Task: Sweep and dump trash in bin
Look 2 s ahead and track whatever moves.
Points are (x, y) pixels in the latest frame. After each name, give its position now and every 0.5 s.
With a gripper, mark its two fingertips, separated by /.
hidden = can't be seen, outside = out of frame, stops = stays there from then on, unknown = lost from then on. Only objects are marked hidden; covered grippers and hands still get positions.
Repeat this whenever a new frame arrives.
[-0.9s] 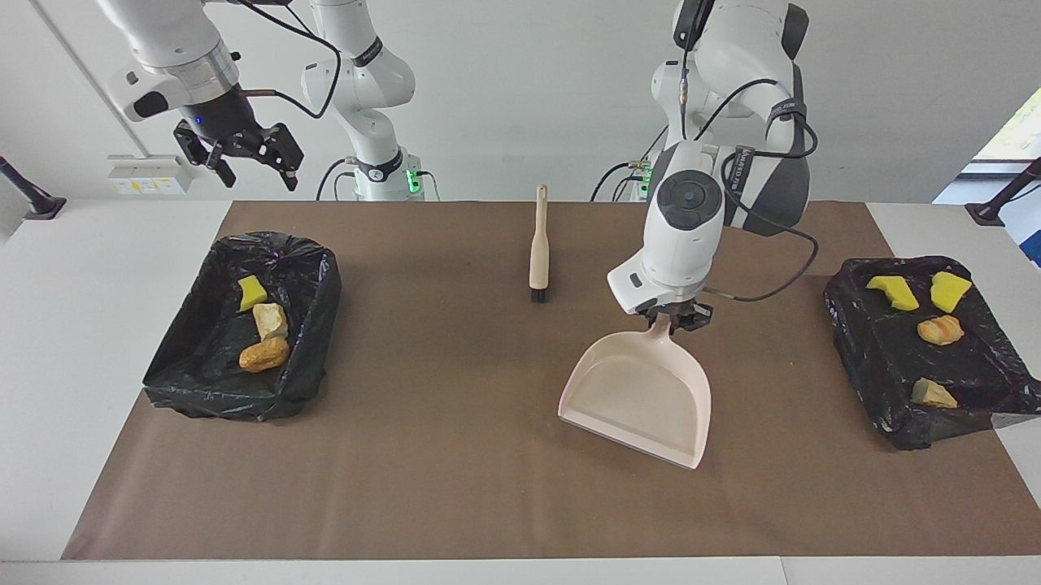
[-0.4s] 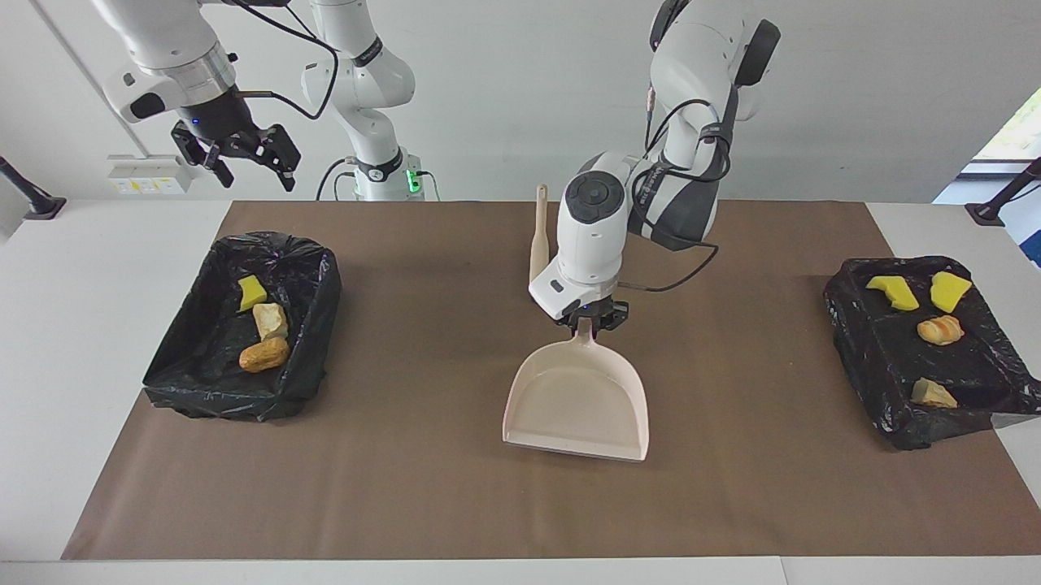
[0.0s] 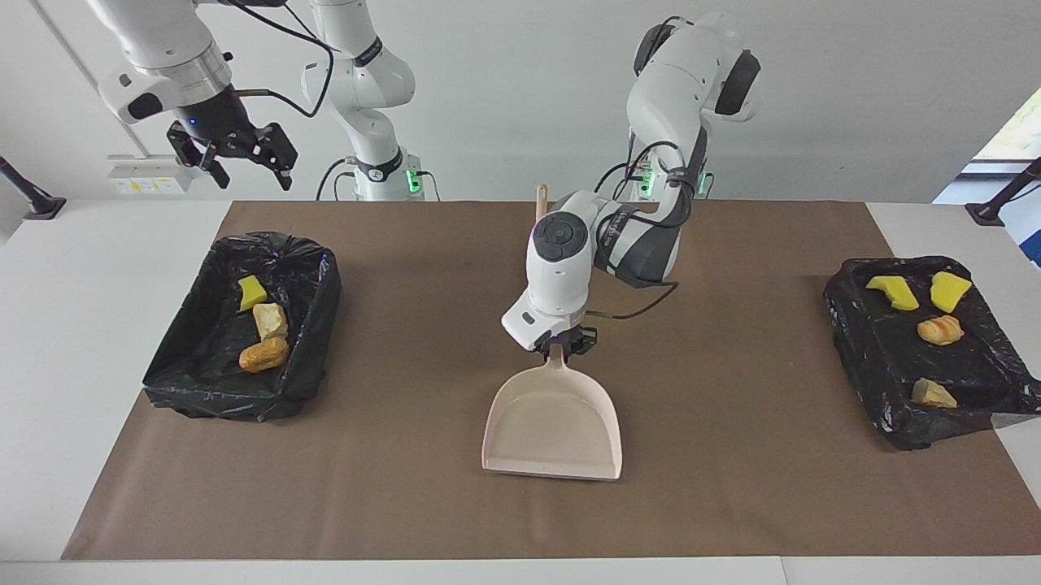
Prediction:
robot's left gripper: (548, 358)/(565, 359) (543, 358)/(564, 359) (546, 342)/(595, 348) (664, 279)/(720, 280) (730, 204)/(790, 208)

